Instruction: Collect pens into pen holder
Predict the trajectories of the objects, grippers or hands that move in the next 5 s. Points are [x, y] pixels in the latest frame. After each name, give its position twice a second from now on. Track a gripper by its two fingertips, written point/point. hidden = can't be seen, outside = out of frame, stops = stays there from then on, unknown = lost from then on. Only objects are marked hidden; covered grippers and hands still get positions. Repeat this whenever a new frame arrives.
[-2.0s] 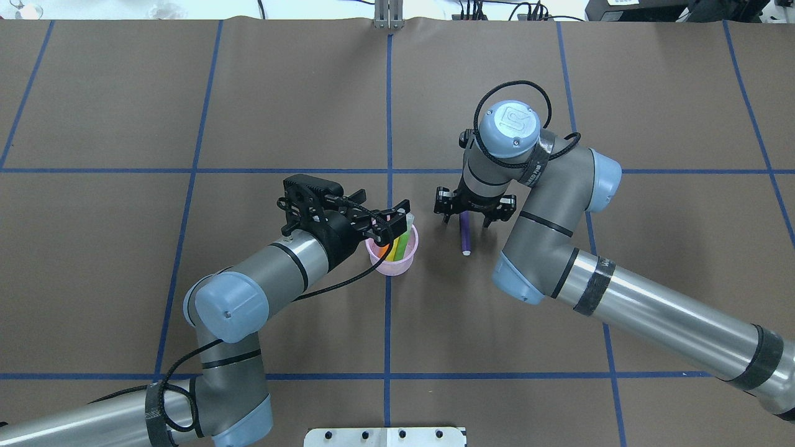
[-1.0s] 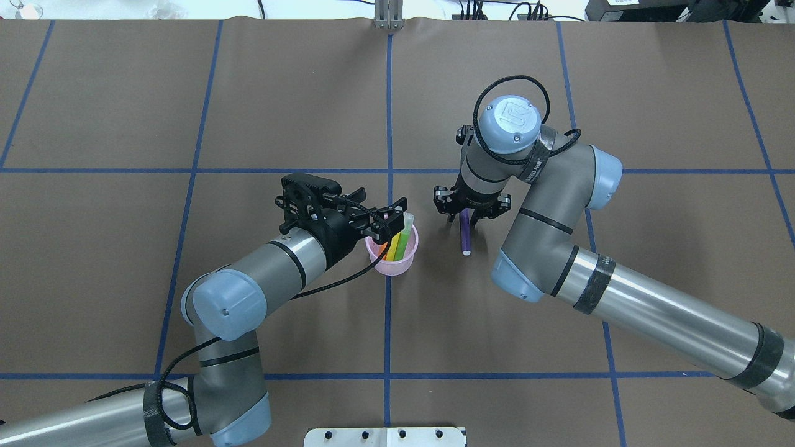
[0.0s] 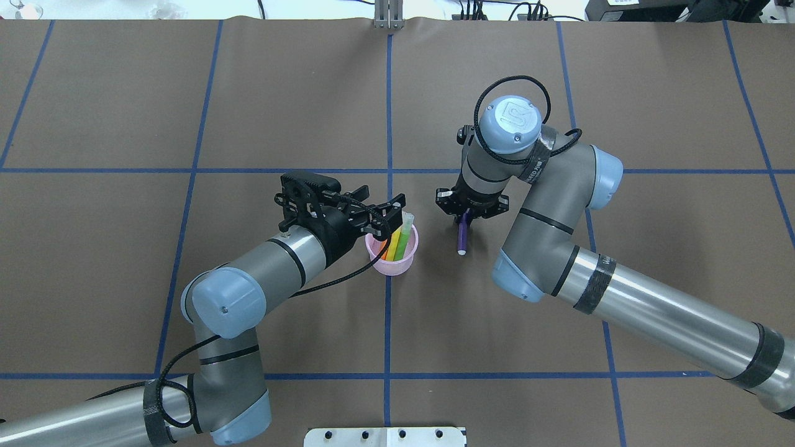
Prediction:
purple highlighter pen: [463, 225] [464, 207] [456, 176] [425, 165] [393, 154] [373, 164] [371, 189] [375, 199] [376, 209] [377, 218] [380, 230]
robot's left gripper: [370, 189]/[405, 198] [363, 178]/[398, 187] [301, 149]/[333, 156] [202, 118]/[232, 119] [168, 119]/[198, 121] [162, 122]/[191, 123] [157, 126]/[187, 127] stops
robot's right gripper: [457, 221]/[465, 222] [459, 205]/[467, 206] [448, 170]/[457, 171] [425, 123]/[434, 124] [382, 130]/[391, 129] [359, 171]/[368, 168] [361, 186]/[370, 182] [367, 195]/[376, 191] [367, 206]/[375, 202] [368, 213]/[376, 209] [362, 223]/[381, 213]

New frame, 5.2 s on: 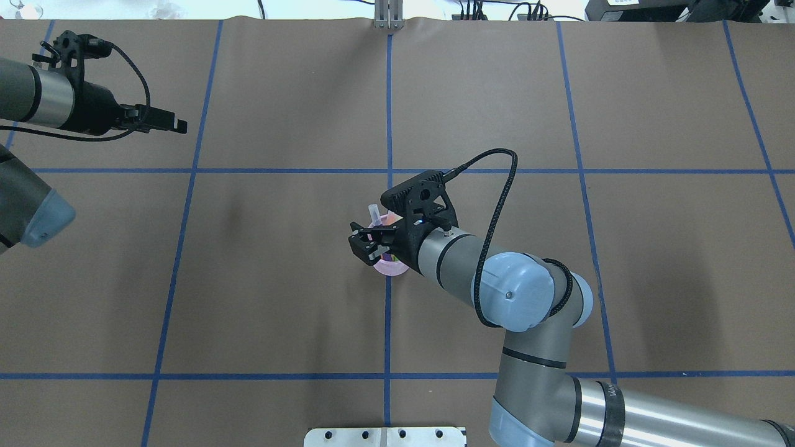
robot's left gripper: [152, 128]/[187, 129] [140, 114]/[175, 114] [91, 87]/[128, 88] outside/[38, 76] outside outside outside outside outside stops
robot's right gripper: [353, 226]/[388, 208] [357, 201]/[404, 180] [443, 138]/[491, 125] [605, 131]/[652, 118] [753, 174]/outside outside outside outside outside outside outside

